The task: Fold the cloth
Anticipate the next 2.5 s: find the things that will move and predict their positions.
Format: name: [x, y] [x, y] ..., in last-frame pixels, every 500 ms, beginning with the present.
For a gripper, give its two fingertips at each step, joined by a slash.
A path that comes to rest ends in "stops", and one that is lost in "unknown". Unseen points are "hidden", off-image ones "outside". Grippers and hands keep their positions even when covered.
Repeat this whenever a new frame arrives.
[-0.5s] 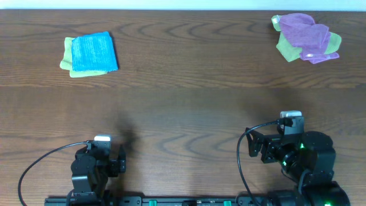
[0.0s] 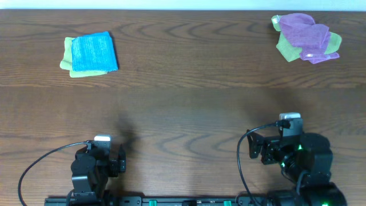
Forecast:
robot's right gripper: [248, 131]/[277, 128] [244, 147]/[272, 139] [248, 145]/[276, 138] [255, 141]/[285, 140] stops

